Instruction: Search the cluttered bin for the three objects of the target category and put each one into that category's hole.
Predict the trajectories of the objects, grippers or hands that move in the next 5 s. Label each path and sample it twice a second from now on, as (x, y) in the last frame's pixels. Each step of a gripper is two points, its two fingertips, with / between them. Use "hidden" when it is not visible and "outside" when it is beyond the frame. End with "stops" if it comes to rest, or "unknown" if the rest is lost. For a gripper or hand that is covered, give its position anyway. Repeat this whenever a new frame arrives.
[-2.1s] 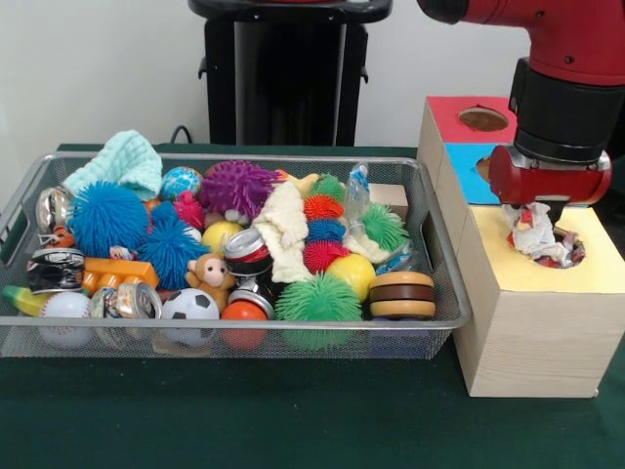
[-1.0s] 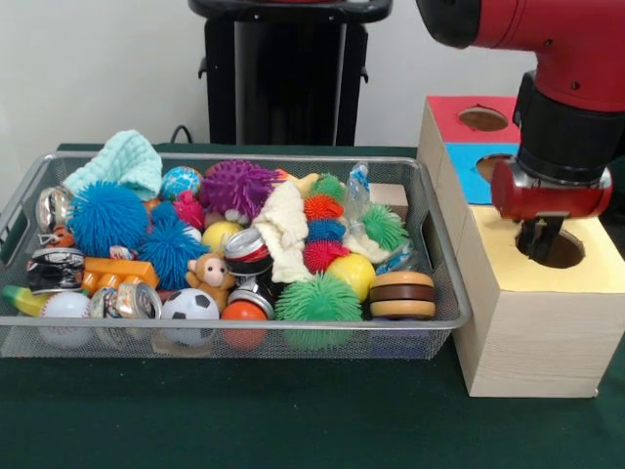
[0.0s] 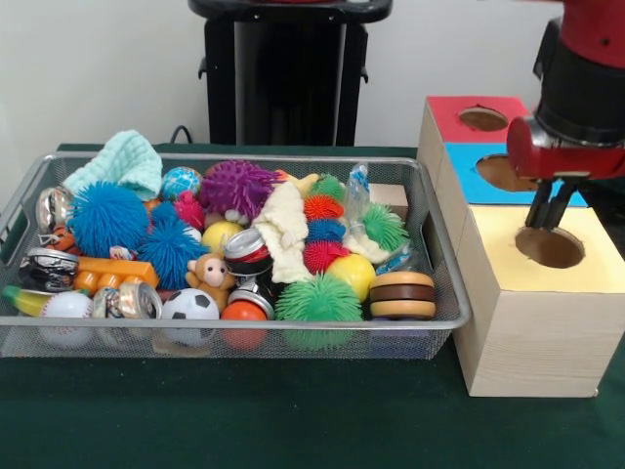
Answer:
gripper: (535, 230)/(535, 230) (521, 218)/(521, 218) (401, 240)/(401, 240) (312, 259)/(312, 259) (245, 268)/(245, 268) (213, 259)/(213, 259) (213, 237)/(163, 230) (197, 197)/(145, 188) (145, 182)/(95, 169) (106, 190)/(58, 176) (112, 212)/(67, 201)

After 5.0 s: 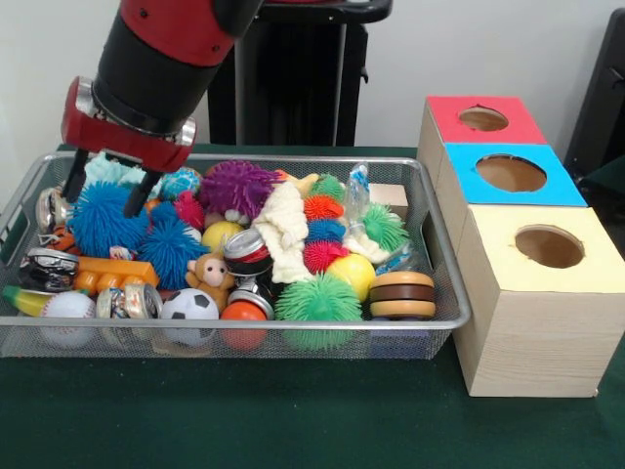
large blue spiky ball with eyes: (107, 220) (107, 220) (107, 220) (107, 220) (107, 220) (107, 221) (104, 225) (100, 226) (104, 216) (115, 205) (128, 204)
gripper: (111, 210)/(66, 199) (123, 229)/(80, 221) (140, 244)/(100, 238) (168, 219)/(131, 215) (152, 205)/(116, 201) (112, 220)/(74, 215) (103, 250)/(65, 246) (98, 259)/(62, 256) (109, 240)/(74, 237) (122, 225)/(108, 223) (136, 222)/(136, 222)

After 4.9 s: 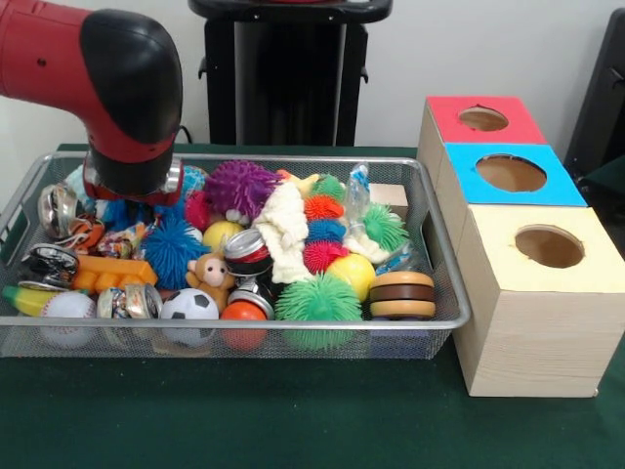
crumpled polka-dot paper: hidden hidden hidden hidden hidden hidden hidden hidden hidden (312, 224) (320, 213)
large blue spiky ball with eyes: (126, 203) (149, 207) (175, 211) (208, 211) (247, 209) (264, 209) (285, 218) (305, 223) (324, 220) (348, 211) (374, 202)
purple spiky toy: (240, 191) (245, 191) (253, 190) (264, 190) (288, 189) (299, 186) (290, 193) (286, 200) (266, 200) (274, 199) (273, 198)
cream cloth: (284, 232) (287, 232) (290, 231) (292, 230) (305, 230) (319, 227) (338, 232) (352, 236) (360, 239) (366, 239) (372, 236)
crushed red and black can: (248, 253) (251, 254) (258, 257) (261, 258) (267, 259) (269, 259) (281, 267) (289, 272) (292, 268) stops
gripper: (134, 222)/(134, 222) (173, 229)/(173, 229) (211, 233)/(211, 233) (248, 225)/(248, 225) (282, 221)/(282, 221) (300, 217)/(300, 217) (321, 224)/(321, 224) (346, 231)/(346, 231) (367, 230)/(367, 230) (394, 215)/(394, 215) (413, 205)/(413, 205)

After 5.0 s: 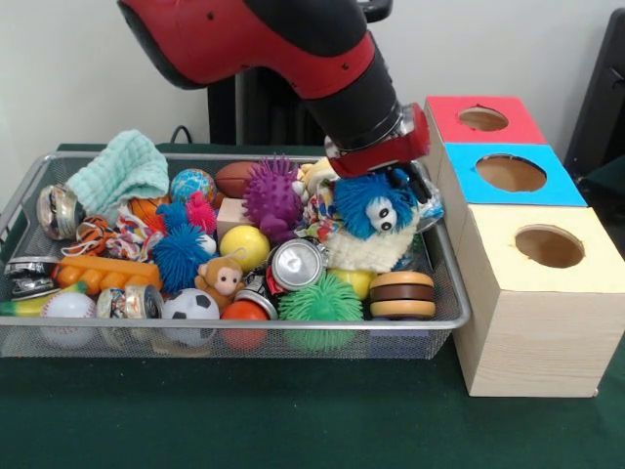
crumpled polka-dot paper: (320, 213) (317, 212) (302, 213) (299, 215) (299, 215) (300, 215) (300, 211) (303, 209) (298, 218) (302, 226) (334, 223)
large blue spiky ball with eyes: (374, 202) (368, 224) (342, 291) (360, 292) stops
cream cloth: (372, 236) (368, 234) (355, 227) (352, 228) stops
gripper: (413, 205)/(413, 205) (409, 209)/(409, 209) (396, 219)/(361, 228) (365, 235)/(329, 243) (324, 218)/(289, 225) (292, 200)/(258, 206) (302, 184)/(269, 191) (321, 184)/(289, 191) (316, 204)/(315, 204) (323, 212)/(323, 212) (354, 207)/(354, 207)

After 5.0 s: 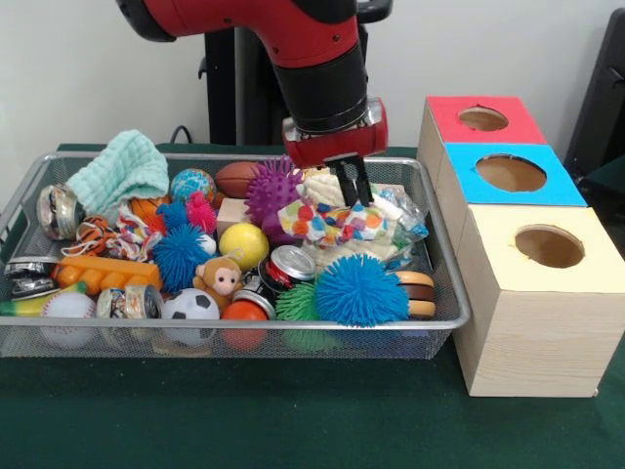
crumpled polka-dot paper: (334, 223) (376, 222) (412, 226) (438, 230) (462, 226) (481, 205) (505, 209) (511, 223) (530, 217) (554, 210) (567, 214)
gripper: (354, 207)/(354, 207) (400, 204)/(400, 204) (457, 214)/(457, 214) (463, 216)/(463, 216) (479, 190)/(479, 190) (503, 171)/(503, 171) (530, 177)/(530, 177) (530, 201)/(530, 201) (558, 190)/(558, 190) (586, 181)/(586, 181) (606, 183)/(606, 183)

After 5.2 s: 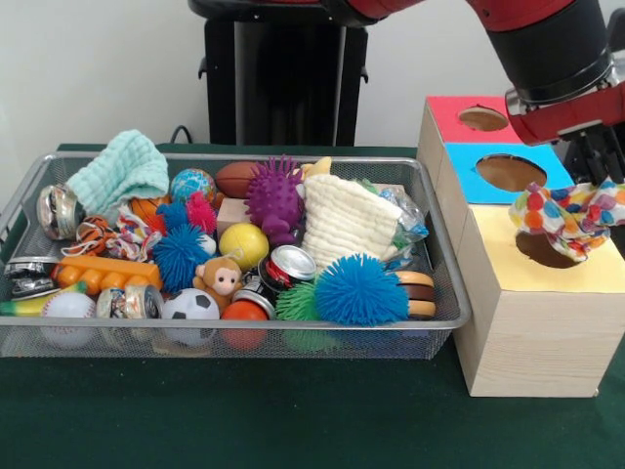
crumpled polka-dot paper: (572, 215) (569, 217) (563, 222) (556, 228) (553, 231) (551, 235) (550, 236) (544, 244) (549, 247) (552, 248) hidden
gripper: (603, 184)/(603, 184) (599, 186)/(599, 186) (596, 186)/(581, 190) (586, 193)/(543, 204) (575, 202)/(533, 213) (549, 214)/(549, 214) (544, 217)/(544, 217) (520, 247)/(520, 247) (530, 254)/(530, 254) (536, 265)/(536, 265) (525, 301)/(525, 301)

